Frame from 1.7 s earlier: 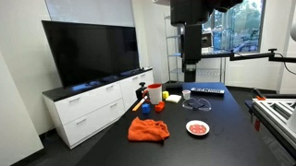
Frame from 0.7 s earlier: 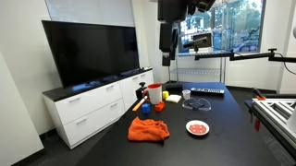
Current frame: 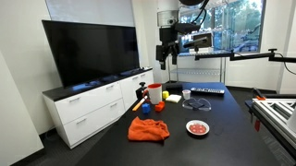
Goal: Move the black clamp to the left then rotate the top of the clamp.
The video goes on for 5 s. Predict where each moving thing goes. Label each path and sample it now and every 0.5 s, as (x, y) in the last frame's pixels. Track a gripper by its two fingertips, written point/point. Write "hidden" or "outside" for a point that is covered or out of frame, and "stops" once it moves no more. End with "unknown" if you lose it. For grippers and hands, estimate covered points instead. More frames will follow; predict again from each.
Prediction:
gripper: (174, 65)/(164, 70) (173, 71)/(163, 77) (167, 72)/(156, 76) (161, 72)/(150, 76) (160, 73)/(149, 77) (161, 77)/(150, 80) (159, 74)/(149, 77) (157, 78)/(147, 81) (155, 81)/(145, 85) (153, 81)/(143, 84) (148, 82)/(138, 85)

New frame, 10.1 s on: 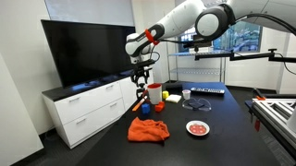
gripper: (146, 83)/(138, 87) (145, 85)/(140, 87) (145, 84)/(140, 87) (145, 84)/(142, 87) (146, 84)/(143, 87) (146, 84)/(144, 87) (145, 78)/(141, 82) (146, 76)/(139, 80) (146, 79)/(139, 83) (145, 82)/(137, 86) (144, 83)/(136, 87)

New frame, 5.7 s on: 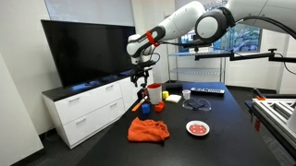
gripper: (146, 83)/(137, 87) (146, 83)/(137, 87) (147, 84)/(139, 88) (147, 85)/(142, 87) (147, 85)/(143, 87) (147, 85)/(144, 87) (147, 85)/(146, 86) (150, 78)/(150, 79) (148, 75)/(148, 77) (145, 71)/(143, 74) (142, 66)/(138, 69)

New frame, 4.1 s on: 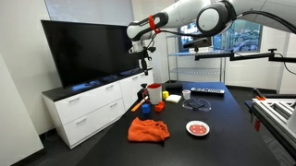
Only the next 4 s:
gripper: (147, 73)/(147, 75) (144, 71)/(141, 74) (141, 63)/(136, 66) (140, 58)/(134, 60) (140, 58)/(134, 60) (141, 61)/(135, 63) (149, 67)/(145, 70) (156, 70)/(152, 73) (157, 70)/(154, 74)

